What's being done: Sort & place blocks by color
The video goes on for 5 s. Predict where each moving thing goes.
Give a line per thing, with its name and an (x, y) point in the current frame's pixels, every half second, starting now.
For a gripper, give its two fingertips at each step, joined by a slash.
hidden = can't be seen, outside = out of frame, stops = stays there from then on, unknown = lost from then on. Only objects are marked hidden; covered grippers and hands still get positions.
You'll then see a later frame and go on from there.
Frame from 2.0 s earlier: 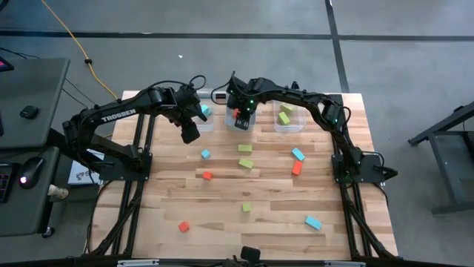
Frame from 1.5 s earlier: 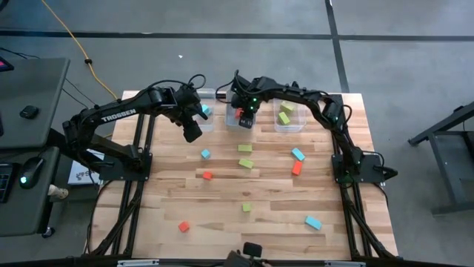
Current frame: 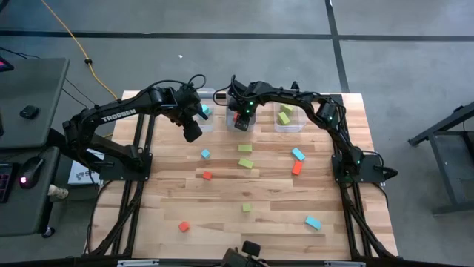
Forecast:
robot's left gripper: (194, 123)/(197, 128) (194, 123)/(197, 128) (192, 119)/(195, 125) (191, 118)/(196, 126) (190, 132)/(195, 140) (197, 144)/(203, 150) (201, 150)/(207, 157) (201, 149)/(207, 156) (203, 149)/(209, 155) (204, 152)/(208, 157) (208, 152)/(209, 154)
robot's right gripper: (240, 122)/(241, 118) (240, 123)/(242, 117) (236, 117)/(239, 110) (238, 102)/(242, 96) (251, 95)/(256, 88) stops

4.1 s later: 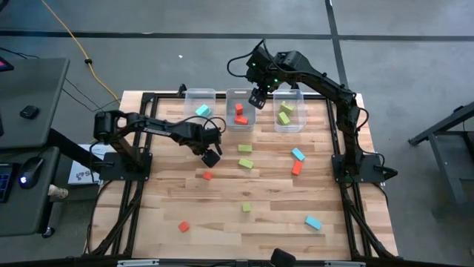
robot's left gripper: (203, 150)/(209, 156) (204, 152)/(208, 156) (209, 149)/(211, 152) (211, 123)/(213, 126) (200, 95)/(202, 98) (195, 93)/(197, 95) (196, 100)/(198, 102) (196, 103)/(198, 106) (197, 103)/(200, 107) (196, 101)/(200, 104) (195, 89)/(199, 93)
robot's right gripper: (255, 95)/(259, 88) (254, 95)/(259, 87) (254, 95)/(259, 87) (253, 102)/(258, 95) (251, 104)/(257, 97) (247, 101)/(254, 95) (247, 101)/(253, 95) (247, 102)/(253, 95) (247, 102)/(253, 95) (245, 110)/(251, 103) (249, 133)/(255, 125)

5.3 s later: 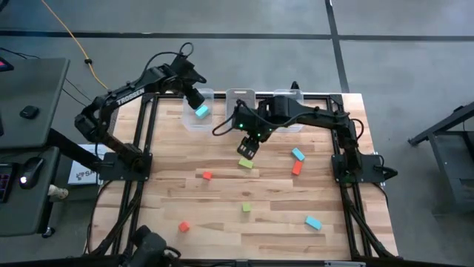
robot's left gripper: (193, 90)/(197, 94) (188, 110)/(191, 115) (188, 123)/(191, 128) (188, 123)/(191, 129) (188, 122)/(191, 127) (188, 122)/(191, 127) (188, 121)/(191, 127) (191, 119)/(193, 124) (192, 112)/(194, 118) (190, 98)/(193, 104) (188, 95)/(191, 100)
robot's right gripper: (247, 146)/(253, 138) (250, 153)/(255, 143) (250, 159)/(254, 148) (247, 166)/(251, 156) (245, 166)/(249, 156) (242, 165)/(247, 156) (244, 166)/(248, 157) (246, 164)/(248, 159) (240, 159)/(242, 155) (237, 125)/(240, 121) (258, 99)/(261, 96)

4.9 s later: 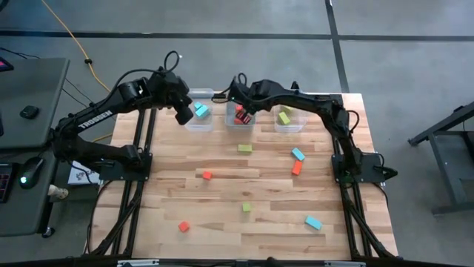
green block: hidden hidden hidden (287, 98) (288, 110) (289, 116) stops
robot's right gripper: (251, 103)/(254, 99) (275, 89)/(279, 86) (281, 92)/(285, 88) (283, 100)/(286, 97) (287, 113)/(290, 110) (288, 118)/(291, 115) (289, 117)/(292, 114) (288, 116)/(291, 113) (286, 116)/(291, 112) (285, 113)/(290, 109) (275, 98)/(281, 94)

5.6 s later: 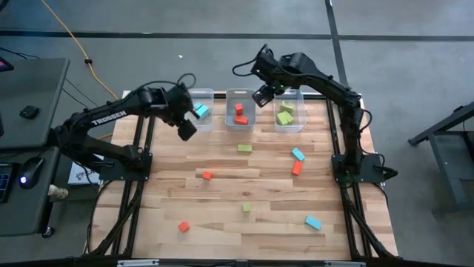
small red cube: (207, 175) (207, 175) (207, 175) (207, 175) hidden hidden hidden hidden hidden (240, 118) (244, 107)
robot's left gripper: (185, 122)/(190, 128) (190, 146)/(195, 152) (197, 159)/(204, 163) (202, 165)/(209, 169) (202, 170)/(209, 175) (203, 173)/(210, 177) (206, 175)/(211, 178) (213, 174)/(215, 176) (228, 148)/(230, 150) (231, 122)/(233, 124) (245, 106)/(246, 109)
robot's right gripper: (267, 93)/(273, 88) (275, 87)/(281, 81) stops

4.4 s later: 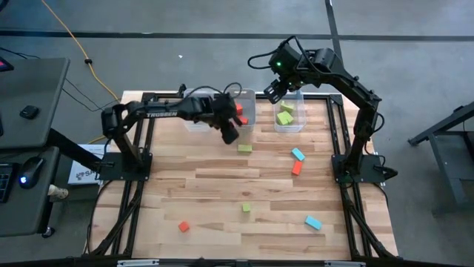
small red cube: (239, 120) (243, 109) (242, 110) (239, 113) (238, 115) (238, 116) (237, 116) (237, 117) (235, 119) stops
robot's left gripper: (231, 126)/(233, 128) (242, 109)/(243, 112) (243, 106)/(244, 109) (239, 113)/(240, 115) (237, 118)/(237, 120) (236, 116)/(237, 119) (236, 115)/(238, 119) (236, 115)/(238, 120) (234, 112)/(237, 119) (233, 104)/(236, 111) (223, 101)/(225, 109)
robot's right gripper: (275, 88)/(282, 83) (276, 85)/(283, 81) (276, 85)/(283, 81) (276, 85)/(283, 81) (275, 85)/(283, 81) (275, 85)/(283, 81) (275, 85)/(283, 81) (273, 88)/(280, 84) (265, 105)/(273, 101) (261, 137)/(267, 131) (273, 171)/(278, 164)

